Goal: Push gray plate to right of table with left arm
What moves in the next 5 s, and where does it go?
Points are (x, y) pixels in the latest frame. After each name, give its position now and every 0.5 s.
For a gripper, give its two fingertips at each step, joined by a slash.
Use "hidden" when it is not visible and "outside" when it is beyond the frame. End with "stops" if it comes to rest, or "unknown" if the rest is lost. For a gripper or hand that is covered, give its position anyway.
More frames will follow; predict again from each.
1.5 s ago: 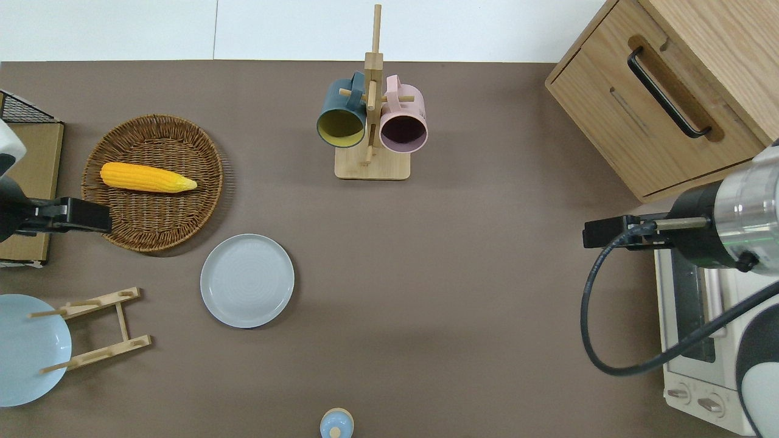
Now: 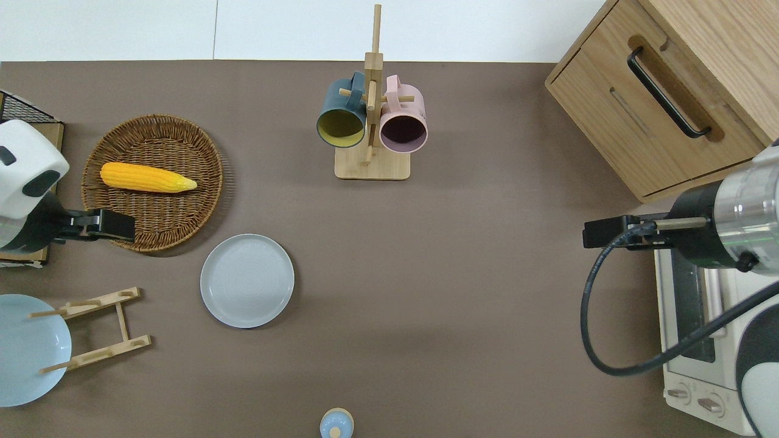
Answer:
gray plate: (247, 281) (247, 281) (247, 281) (247, 281) (248, 281) (249, 281) (260, 283) (293, 289) (322, 294) (352, 301) (383, 306)
left gripper: (134, 225)/(134, 232) (178, 244)/(178, 252) (202, 271)/(202, 278) (213, 283)/(213, 289) (215, 282)/(216, 288) (218, 280)/(219, 288) (231, 281)/(232, 288) (266, 285)/(267, 292) (298, 290)/(299, 298) (328, 298)/(329, 305) (360, 304)/(361, 311)

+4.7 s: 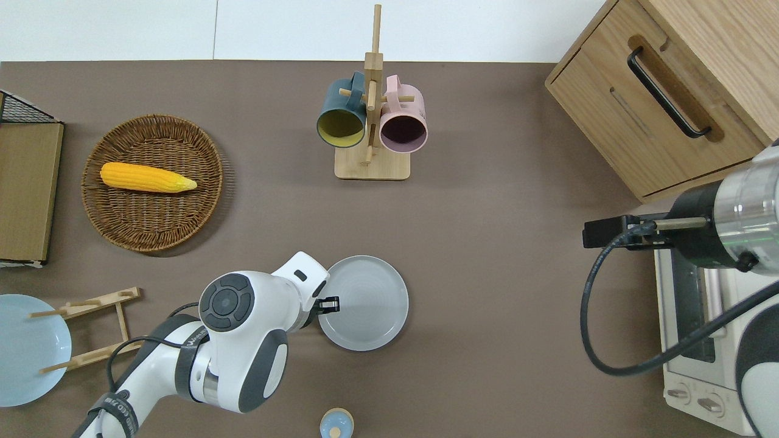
gray plate: (363, 303) (394, 308) (425, 313) (448, 315) (457, 313) (464, 310) stops
left gripper: (338, 301)/(340, 308) (371, 306)/(372, 313) (403, 311)/(403, 318) (428, 314)/(428, 320) (438, 311)/(439, 318) (440, 306)/(441, 313) (406, 291)/(407, 298) (372, 276)/(374, 283) (320, 257)/(321, 264) (251, 235)/(252, 242) (183, 213)/(183, 220)

